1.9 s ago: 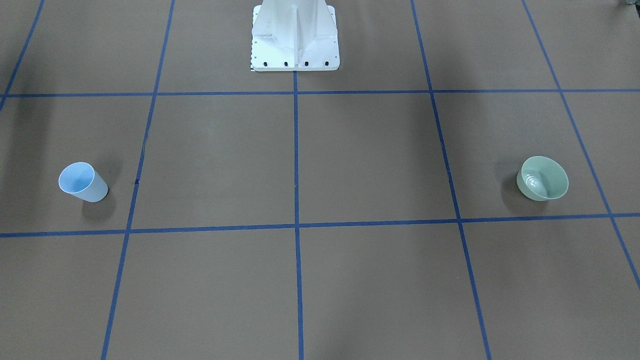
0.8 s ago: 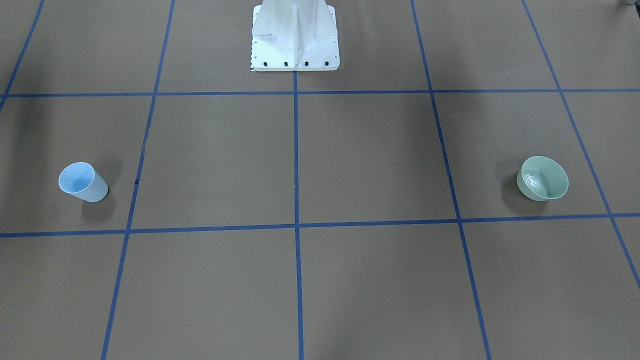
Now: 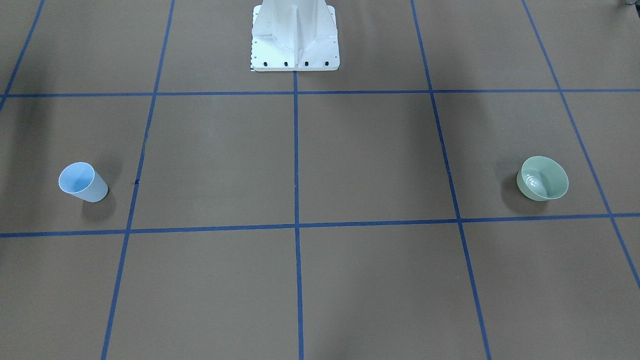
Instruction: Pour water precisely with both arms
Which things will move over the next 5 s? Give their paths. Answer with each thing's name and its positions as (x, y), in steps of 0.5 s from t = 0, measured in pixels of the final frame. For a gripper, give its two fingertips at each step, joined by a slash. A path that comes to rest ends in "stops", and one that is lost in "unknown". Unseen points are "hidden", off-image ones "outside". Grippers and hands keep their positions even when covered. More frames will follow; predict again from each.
pale green bowl: (543, 179) (543, 179) (543, 179) (543, 179) (543, 179) (519, 177) (442, 171) (355, 163) (316, 164) (304, 170) (292, 175)
robot's left gripper: outside outside/(614, 119) (608, 162)/(573, 156) (591, 190)/(557, 186) (565, 193)/(548, 190) (542, 186)/(541, 186) (483, 178)/(482, 178) (373, 166)/(372, 166) (319, 175)/(318, 174) (318, 179)/(313, 178) (343, 179)/(314, 172)

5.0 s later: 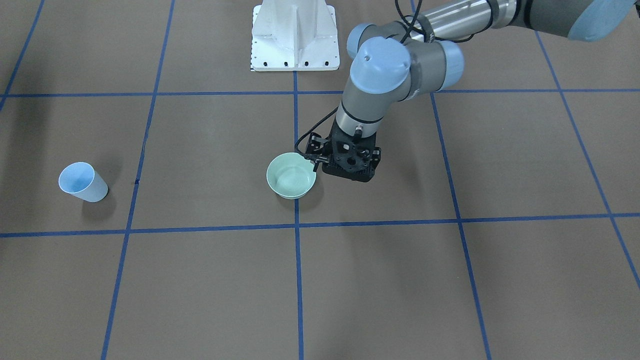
robot's left gripper: (349, 178)/(316, 170) (473, 159)/(428, 145) outside/(603, 133) outside outside outside stops
robot's right gripper: outside outside outside (45, 127)/(3, 129) (92, 141)/(54, 132) (105, 150)/(71, 137) (110, 163)/(77, 151) (113, 174)/(81, 161) (109, 178)/(77, 164) (96, 186)/(63, 171) (95, 199)/(64, 183)

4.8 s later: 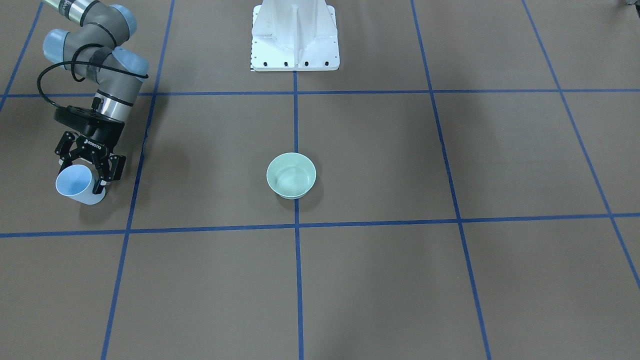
light blue cup: (80, 185) (77, 187) (74, 190) (98, 186) (143, 176) (187, 167) (212, 163) (237, 159) (259, 156) (262, 155) (269, 148)
robot's right gripper: (95, 193)/(63, 177) (91, 201)/(61, 186) (81, 205)/(57, 192) (102, 207)/(74, 199) (152, 196)/(120, 197) (205, 173)/(179, 186) (245, 152)/(226, 170) (268, 150)/(252, 169) (267, 154)/(250, 172) (269, 153)/(251, 170) (274, 144)/(256, 160)

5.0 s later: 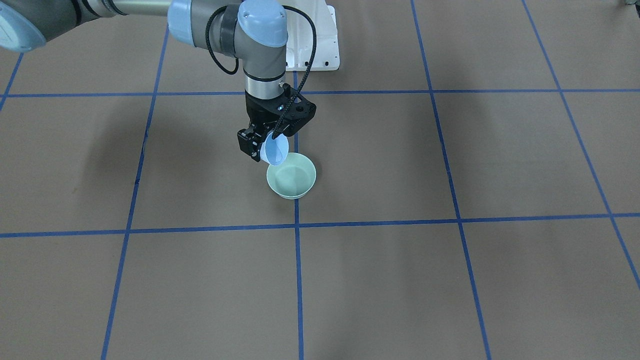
light blue cup: (270, 147) (272, 142) (274, 137) (276, 132) (281, 129) (286, 126) (282, 129) (257, 145) (218, 169) (159, 183) (91, 185)
robot's left gripper: outside outside outside outside outside outside outside outside outside (616, 146)/(575, 126) (539, 158)/(502, 143)
robot's right gripper: (275, 143)/(256, 159) (277, 142)/(259, 157) (279, 136)/(261, 150) (281, 129)/(262, 142) (288, 125)/(270, 137) (287, 124)/(269, 137) (294, 125)/(275, 139) (272, 142)/(245, 154) (238, 165)/(203, 176) (182, 193)/(144, 199) (110, 208)/(72, 208)

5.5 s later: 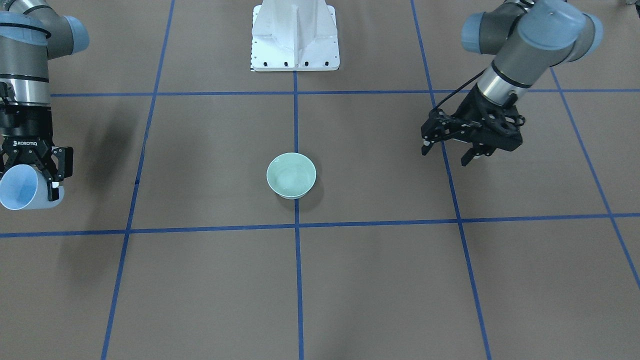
light blue cup: (29, 188) (45, 188) (63, 187) stops
pale green bowl: (291, 176) (291, 176) (291, 176) (291, 176) (291, 176) (291, 176) (291, 176) (291, 176) (291, 176) (284, 175) (310, 174)
robot's left gripper: (462, 163)/(425, 153) (430, 159)/(394, 149) (426, 159)/(390, 149) (422, 158)/(386, 148) (407, 154)/(372, 147) (371, 150)/(335, 151) (350, 162)/(315, 165) (339, 167)/(309, 170) (321, 177)/(311, 178) (308, 175)/(307, 175) (315, 175)/(314, 175)
robot's right gripper: (52, 201)/(17, 200) (67, 200)/(34, 199) (78, 196)/(42, 195) (78, 191)/(35, 191) (53, 202)/(8, 205) outside outside outside outside stops

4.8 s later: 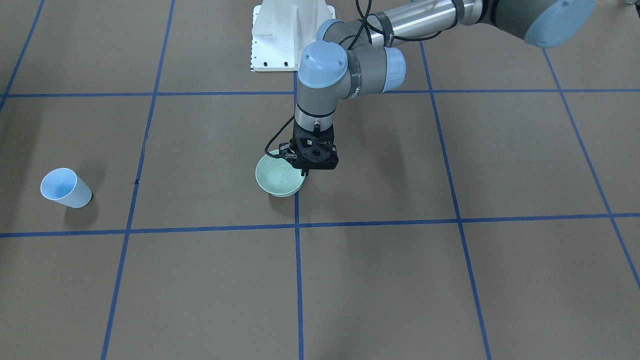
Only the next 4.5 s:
pale green bowl: (280, 174) (345, 174) (410, 174) (472, 166) (508, 163) (516, 166) (521, 169) stops
robot's left gripper: (306, 174)/(305, 174) (349, 178)/(348, 178) (426, 181)/(425, 181) (500, 176)/(499, 176) (535, 169)/(534, 169) (541, 176)/(540, 175) (553, 181)/(535, 173) (632, 180)/(592, 168) outside outside

